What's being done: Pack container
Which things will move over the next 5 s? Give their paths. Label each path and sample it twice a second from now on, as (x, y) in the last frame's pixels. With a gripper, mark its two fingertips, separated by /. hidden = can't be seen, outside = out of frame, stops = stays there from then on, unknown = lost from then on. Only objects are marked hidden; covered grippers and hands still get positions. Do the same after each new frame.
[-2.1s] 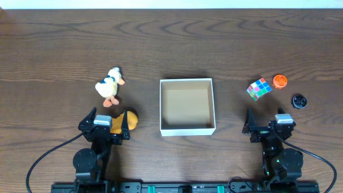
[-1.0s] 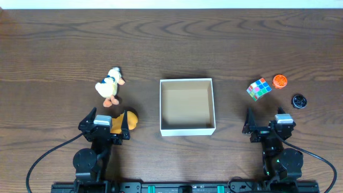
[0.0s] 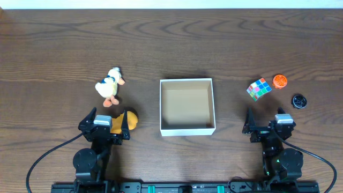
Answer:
robot's left gripper: (96, 109)/(125, 111) (96, 109)/(125, 111) (96, 109)/(125, 111) (96, 109)/(125, 111) (97, 110)/(125, 111) (96, 105)/(124, 105) (91, 91)/(120, 88) (91, 86)/(120, 82) stops
robot's right gripper: (249, 108)/(277, 108) (249, 108)/(277, 108) (258, 106)/(289, 109) (258, 107)/(288, 110) (256, 107)/(285, 110) (254, 104)/(283, 107) (250, 101)/(279, 103) (256, 81)/(284, 93) (251, 76)/(272, 92) (255, 73)/(273, 90) (252, 76)/(270, 92)

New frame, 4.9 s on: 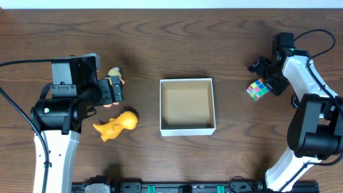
multicolored puzzle cube: (259, 89) (259, 89) (259, 90) (253, 82) (234, 76) (208, 90) (197, 93) (199, 92) (202, 94) stops
robot's right gripper: (253, 73)/(271, 90) (250, 82)/(268, 98) (253, 87)/(262, 96) (249, 86)/(260, 93) (211, 68)/(226, 68) (190, 92)/(204, 92) (189, 92)/(203, 93) (193, 91)/(206, 92) (195, 93)/(208, 94) stops

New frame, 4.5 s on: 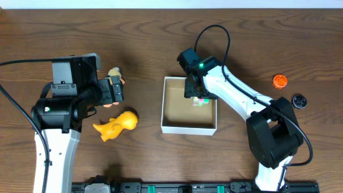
orange round cap: (280, 81) hidden hidden hidden hidden (280, 81) (280, 81) (280, 81) (278, 82) (273, 78) (243, 61)
robot's right gripper: (193, 93)/(211, 94) (192, 93)/(211, 94) (191, 80)/(211, 80) (249, 51)/(270, 60) (279, 66)/(302, 77) (270, 74)/(293, 83) (269, 75)/(290, 84) (267, 78)/(286, 86) (271, 81)/(282, 85) (266, 76)/(278, 80) (200, 73)/(212, 70)

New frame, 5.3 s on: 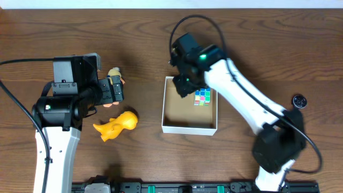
robot's right gripper: (179, 92)/(190, 87) (176, 91)/(186, 86) (178, 92)/(189, 87) (179, 93)/(193, 86) (179, 90)/(194, 83) (247, 61)/(273, 71) (299, 83)/(321, 101) (288, 94)/(309, 110) (289, 97)/(305, 108) (291, 96)/(304, 105) (288, 98)/(299, 106)

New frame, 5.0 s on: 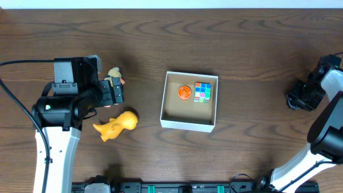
black round cap: (294, 102) hidden hidden hidden (202, 109) stops
robot's left gripper: (92, 91)/(121, 87) (92, 91)/(121, 87) (92, 91)/(121, 87) (92, 91)/(121, 87) (92, 91)/(121, 87) (92, 91)/(121, 87) (110, 92)/(138, 95) (126, 92)/(152, 100) stops
robot's right gripper: (288, 98)/(299, 106) (243, 72)/(257, 74) (194, 97)/(207, 93) (192, 105)/(205, 100) (192, 105)/(206, 100) (174, 103)/(186, 94) (169, 97)/(181, 89) (177, 94)/(187, 88) (178, 101)/(187, 96) (180, 96)/(191, 92) (175, 95)/(186, 90)

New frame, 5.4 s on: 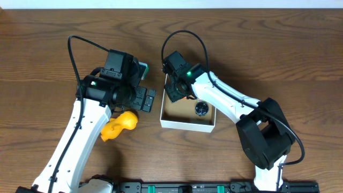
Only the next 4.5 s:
multicolored puzzle cube: (202, 92) (202, 92) (202, 92) (206, 94) (210, 96) (211, 96) (210, 95) (204, 93) (200, 92) (197, 92)
orange round cap: (187, 93) (187, 93) (189, 93) (192, 93) (196, 93) (197, 93) (195, 93) (189, 92) (185, 92) (182, 93)
robot's left gripper: (126, 92)/(152, 100) (126, 92)/(152, 100) (101, 91)/(129, 91) (97, 91)/(125, 90) (97, 91)/(125, 90) (97, 91)/(125, 91) (97, 91)/(125, 90) (97, 91)/(125, 90) (97, 91)/(125, 91) (94, 100)/(122, 102)
robot's right gripper: (170, 94)/(181, 89) (169, 96)/(180, 90) (171, 96)/(182, 90) (177, 94)/(189, 90) (179, 95)/(192, 90) (212, 66)/(229, 65) (225, 90)/(240, 93) (214, 80)/(229, 83) (208, 78)/(225, 78) (229, 86)/(254, 90)

